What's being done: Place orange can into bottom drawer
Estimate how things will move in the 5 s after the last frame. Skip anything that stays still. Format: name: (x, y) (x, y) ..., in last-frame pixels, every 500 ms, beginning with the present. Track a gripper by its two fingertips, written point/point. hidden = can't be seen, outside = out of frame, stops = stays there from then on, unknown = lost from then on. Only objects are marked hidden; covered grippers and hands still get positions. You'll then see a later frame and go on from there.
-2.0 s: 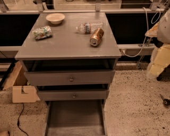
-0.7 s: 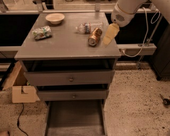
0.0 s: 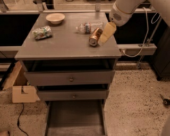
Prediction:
orange can: (96, 37) (96, 37) (96, 37) (96, 37) (96, 37) (96, 37) (96, 37) (97, 35) (102, 30) (104, 28) (99, 31)
robot gripper: (100, 44)/(114, 32) (93, 36)/(116, 27) (86, 33)/(114, 29) (81, 33)/(111, 32) (80, 34)/(109, 34) (81, 36)/(107, 37) (87, 40)/(102, 41) (89, 39)/(103, 39) (95, 35)/(107, 33) (97, 34)/(108, 30) (93, 36)/(104, 31)

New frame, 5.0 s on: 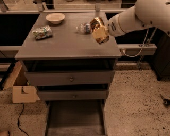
orange can: (99, 31) (96, 37) (92, 49) (87, 64) (82, 78) (77, 93) (72, 109) (70, 115) (70, 117) (72, 120) (74, 122)
robot gripper: (93, 36)/(104, 31) (91, 44)/(100, 37) (87, 56)/(96, 49) (83, 71)/(90, 63) (78, 86)/(85, 77) (74, 101)/(80, 92) (69, 116)/(75, 108) (68, 121)/(73, 113) (68, 123)/(73, 115) (70, 126)/(75, 119) (72, 128)/(76, 121)

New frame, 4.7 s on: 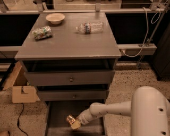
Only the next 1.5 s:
orange can: (73, 122) (74, 123) (75, 122) (77, 122)

